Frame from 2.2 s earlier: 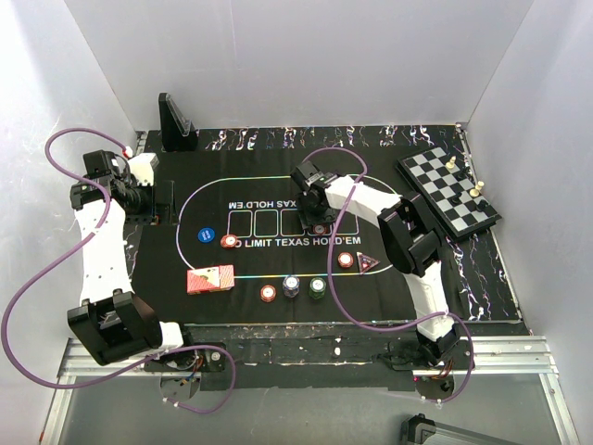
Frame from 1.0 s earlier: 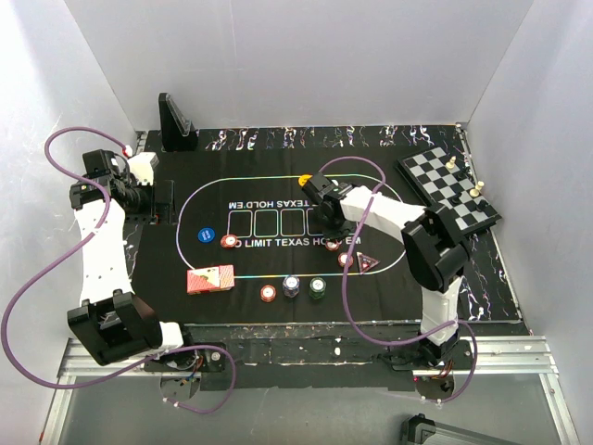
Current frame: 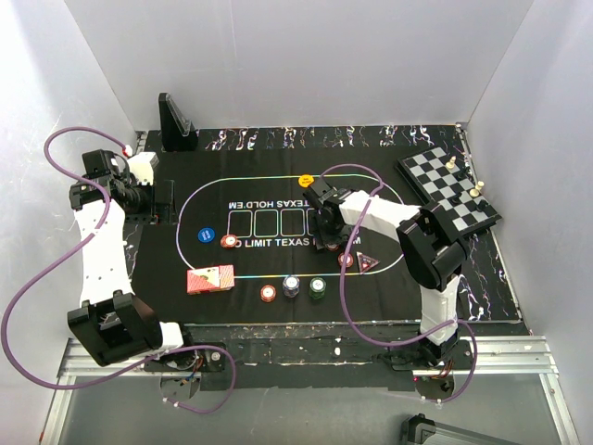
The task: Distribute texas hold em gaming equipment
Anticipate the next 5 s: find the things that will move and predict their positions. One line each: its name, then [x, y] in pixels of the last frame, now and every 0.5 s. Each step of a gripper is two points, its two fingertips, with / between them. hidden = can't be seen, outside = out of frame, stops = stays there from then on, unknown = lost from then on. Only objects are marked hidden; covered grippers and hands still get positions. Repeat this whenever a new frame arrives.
red poker chip: [332, 244] [331, 242] [331, 239] [331, 237] [329, 236] [327, 236] [338, 235] [337, 241] [312, 250] [304, 253] [305, 254]
robot's right gripper: [324, 250]/[344, 245] [323, 249]/[340, 244] [329, 246]/[336, 245] [325, 243]/[345, 238] [319, 236]/[337, 232] [321, 236]/[333, 233] [333, 235]/[346, 233] [345, 247]/[352, 246] [337, 248]/[345, 247] [291, 245]/[302, 240] [289, 252]/[299, 246]

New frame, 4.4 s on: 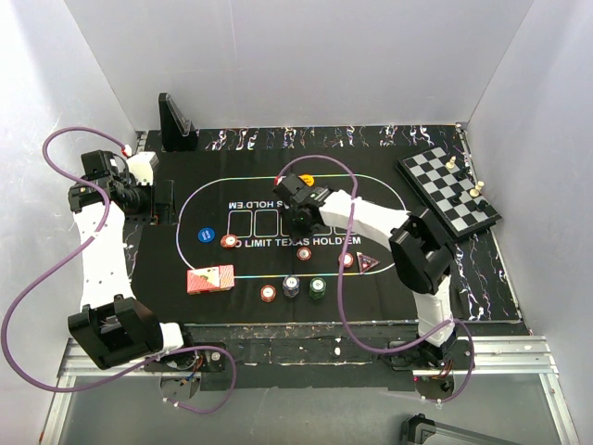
red poker chip: [304, 253] [305, 254] [317, 260] [331, 266] stops
blue and white poker chip: [291, 283] [291, 283] [291, 283] [291, 283] [291, 283] [291, 283] [291, 283] hidden hidden hidden [251, 258]
robot's right gripper: [294, 241]/[305, 237] [288, 252]/[298, 247] [309, 256]/[318, 251] [321, 253]/[329, 249] [294, 252]/[319, 241] [272, 285]/[295, 268] [279, 291]/[300, 274] [284, 292]/[300, 280] [286, 290]/[297, 281] [281, 282]/[293, 273] [243, 249]/[255, 239]

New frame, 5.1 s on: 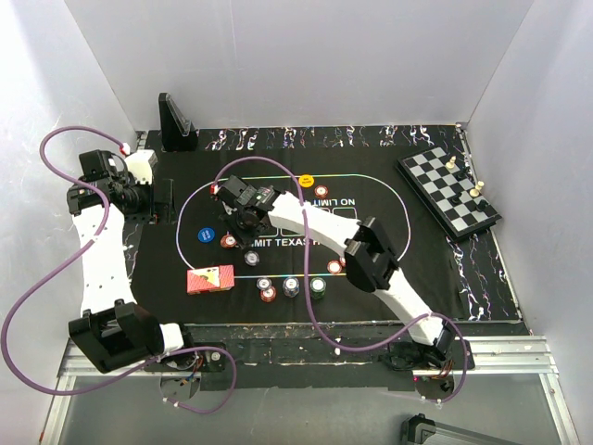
robot's right gripper: [242, 246]/[253, 238] [242, 250]/[253, 243] [234, 257]/[250, 245] [231, 259]/[247, 247] [246, 253]/[267, 237] [259, 292]/[277, 275] [258, 296]/[273, 280] [259, 291]/[266, 283] [256, 291]/[265, 280] [272, 277]/[290, 259] [280, 289]/[299, 271]

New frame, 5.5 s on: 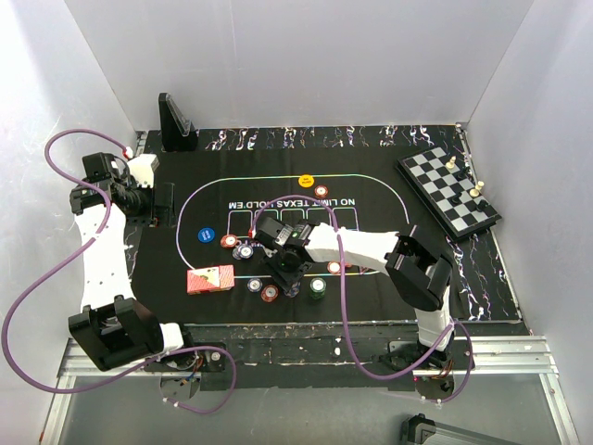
robot's right gripper: [285, 290]/[297, 279] [285, 291]/[296, 281] [289, 261]/[301, 254] [326, 193]/[339, 192] [336, 189]/[349, 189] [335, 196]/[361, 195] [289, 240]/[315, 230] [275, 289]/[298, 272] [282, 296]/[301, 283] [282, 302]/[301, 290] [287, 299]/[297, 292]

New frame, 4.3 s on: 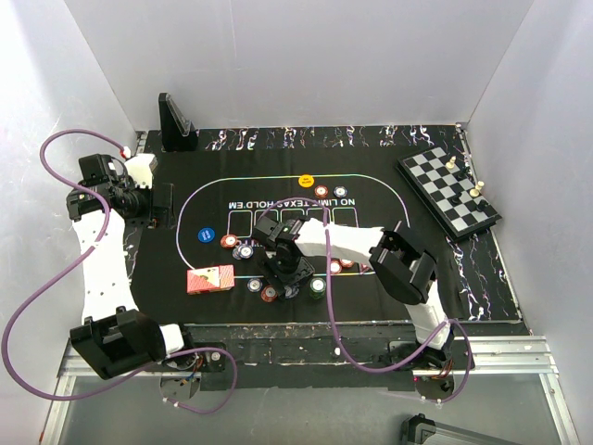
blue and white chip stack: [290, 289] [289, 290] [287, 290] [285, 290] [284, 290] [284, 290] [284, 291] [283, 297] stops
blue and white poker chip: [290, 288] hidden hidden hidden [277, 274] [278, 274] [280, 277] [288, 279] [319, 260] [358, 246] [377, 247]
robot's right gripper: [282, 300]/[301, 288] [283, 301]/[300, 290] [284, 301]/[292, 296] [300, 268]/[300, 268] [274, 280]/[294, 268] [265, 278]/[285, 266] [273, 282]/[285, 274] [280, 284]/[291, 276] [305, 254]/[317, 249] [361, 245]/[375, 244] [371, 242]/[385, 242]

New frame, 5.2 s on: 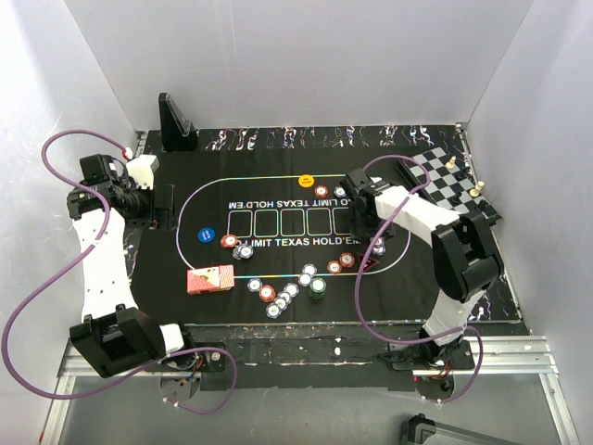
green poker chip: [317, 285] [317, 285] [317, 285] [317, 285] [317, 285] hidden hidden hidden [257, 241] stops
robot's right gripper: [361, 240]/[385, 238] [308, 261]/[336, 251] [305, 282]/[331, 270] [309, 289]/[327, 280] [309, 289]/[323, 282] [305, 279]/[319, 272] [280, 258]/[294, 250] [257, 239]/[269, 232] [249, 243]/[261, 237] [243, 243]/[262, 233] [263, 221]/[287, 210]

